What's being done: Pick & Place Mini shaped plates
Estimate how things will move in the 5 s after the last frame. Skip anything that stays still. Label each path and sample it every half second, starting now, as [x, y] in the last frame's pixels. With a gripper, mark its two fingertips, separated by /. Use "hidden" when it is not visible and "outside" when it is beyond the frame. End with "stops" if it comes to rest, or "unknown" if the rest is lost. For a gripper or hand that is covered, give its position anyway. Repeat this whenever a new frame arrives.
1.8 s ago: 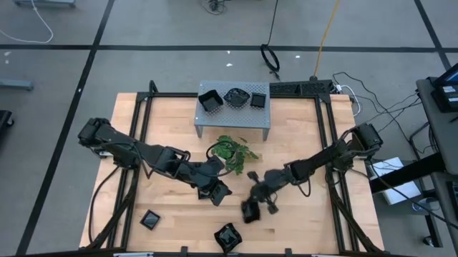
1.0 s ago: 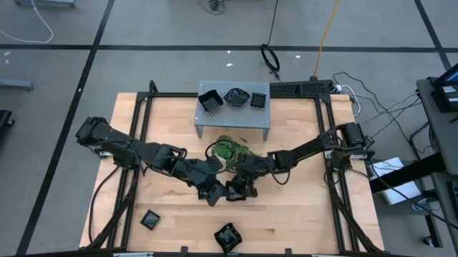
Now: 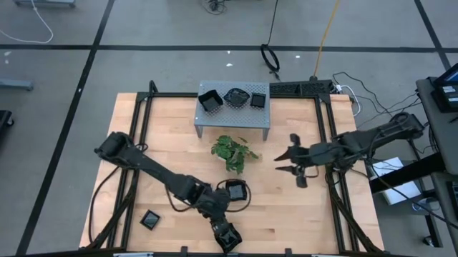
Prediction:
black wavy-edged mini plate: [228, 238] [228, 238] [228, 238] [228, 239] [230, 201] [229, 143] [216, 102] [211, 95] [210, 96] [210, 98] [210, 100]
robot's left gripper: [221, 217]/[224, 223] [223, 221]/[228, 231] [224, 221]/[228, 231] [225, 227]/[225, 228] [238, 207]/[238, 207] [217, 120]/[217, 120] [206, 93]/[206, 93] [201, 93]/[201, 93] [200, 93]/[200, 93] [199, 95]/[200, 95] [199, 94]/[204, 93]
robot's right gripper: [275, 168]/[275, 161] [281, 166]/[281, 160] [281, 166]/[281, 160] [281, 166]/[281, 160] [281, 167]/[281, 160] [281, 165]/[280, 158] [281, 143]/[283, 136] [281, 138]/[283, 132] stops

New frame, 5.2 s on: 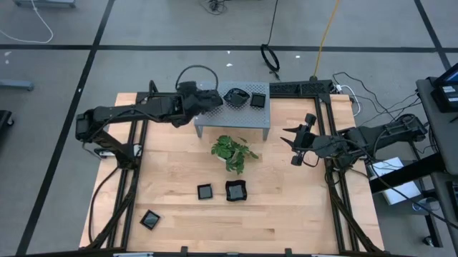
black wavy-edged mini plate: [236, 191] [236, 191] [234, 190] [233, 189] [231, 188] [233, 170] [223, 122] [212, 97] stops
robot's left gripper: [202, 91]/[209, 90] [232, 160]/[234, 167] [235, 197]/[234, 206] [236, 195]/[235, 204] [230, 192]/[230, 198] [244, 196]/[244, 196] [222, 113]/[222, 113] [217, 100]/[217, 100] [218, 101]/[218, 102] [218, 97]/[222, 104] [220, 156]/[222, 165]
robot's right gripper: [281, 137]/[283, 131] [281, 137]/[283, 131] [281, 137]/[283, 131] [281, 137]/[283, 131] [281, 140]/[283, 133] [281, 142]/[283, 136] [278, 136]/[280, 130] [281, 126]/[284, 119] [283, 120]/[286, 114] stops

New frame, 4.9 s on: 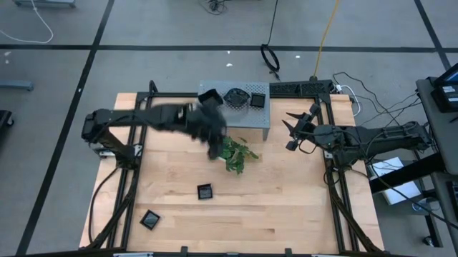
small black square plate: [205, 191] hidden hidden hidden hidden hidden hidden [252, 172] stops
robot's left gripper: [226, 135]/[228, 143] [215, 189]/[216, 199] [213, 196]/[214, 205] [205, 190]/[207, 199] [205, 196]/[206, 200] [231, 204]/[231, 205] [254, 179]/[254, 179] [254, 173]/[254, 177] [256, 177]/[256, 186] [243, 171]/[246, 180] [232, 159]/[238, 166]
robot's right gripper: [283, 120]/[286, 114] [283, 120]/[286, 114] [278, 128]/[281, 122] [277, 133]/[280, 127] [277, 136]/[280, 130] [277, 136]/[280, 130] [277, 144]/[279, 138] [278, 152]/[279, 146] [277, 165]/[277, 159] [261, 180]/[261, 174] [251, 179]/[252, 170]

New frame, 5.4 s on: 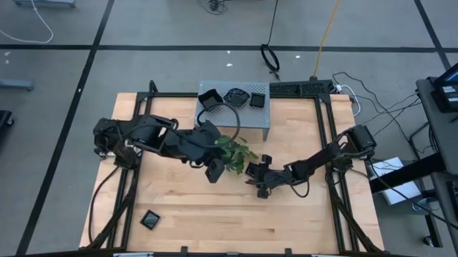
small black square plate: [253, 170] [253, 171] [260, 155] [264, 119] [260, 100] stops
robot's left gripper: [227, 152]/[232, 160] [227, 154]/[231, 162] [227, 154]/[230, 163] [220, 142]/[221, 153] [207, 110]/[210, 120] [205, 96]/[210, 106] [201, 102]/[205, 111] [189, 165]/[191, 174] [173, 180]/[175, 189] [149, 195]/[156, 200] [156, 217]/[164, 220]
robot's right gripper: [249, 179]/[250, 172] [250, 176]/[250, 175] [257, 160]/[257, 160] [260, 120]/[260, 120] [255, 103]/[255, 103] [255, 101]/[255, 101] [254, 100]/[256, 95] [253, 104]/[255, 99] [249, 117]/[251, 112] [247, 129]/[249, 123] [247, 129]/[249, 123]

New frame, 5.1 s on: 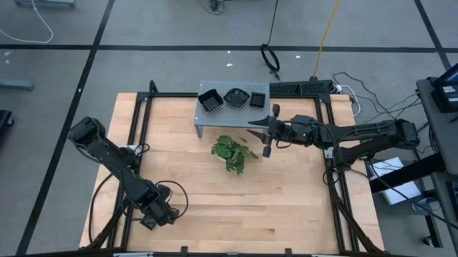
small black square plate: [150, 220] [149, 220] [147, 219] [157, 221] [207, 190] [248, 176] stops
robot's left gripper: [155, 215]/[162, 218] [150, 217]/[157, 221] [150, 225]/[157, 228] [162, 226]/[163, 226] [214, 206]/[214, 207] [250, 180]/[250, 181] [248, 177]/[248, 178] [247, 179]/[247, 181] [250, 177]/[251, 185] [215, 142]/[213, 152] [163, 121]/[161, 129]
robot's right gripper: [247, 129]/[249, 123] [247, 129]/[249, 123] [247, 129]/[249, 123] [247, 130]/[249, 124] [247, 130]/[249, 124] [254, 135]/[256, 129] [266, 138]/[267, 133] [266, 139]/[267, 134] [269, 151]/[270, 145] [265, 171]/[264, 167] [264, 181]/[261, 177]

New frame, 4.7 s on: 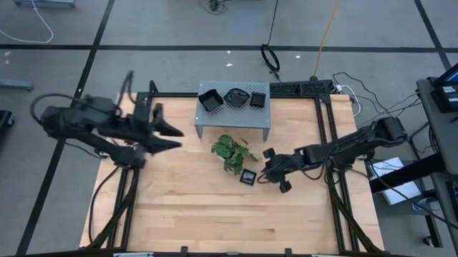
small black square plate: [248, 177] [248, 177] [248, 176] [248, 176] [249, 172] [253, 159] [261, 133] [265, 107] [264, 95] [261, 96] [259, 96]
robot's left gripper: [188, 134]/[185, 143] [160, 123]/[159, 131] [155, 132]/[151, 141] [163, 146]/[159, 154] [175, 155]/[173, 162] [180, 149]/[179, 155] stops
robot's right gripper: [263, 177]/[261, 173] [257, 181]/[254, 177] [255, 182]/[252, 178] [253, 181]/[250, 178] [252, 179]/[252, 178] [253, 167]/[253, 167] [260, 142]/[260, 142] [266, 107]/[266, 107] [261, 100]/[261, 100] stops

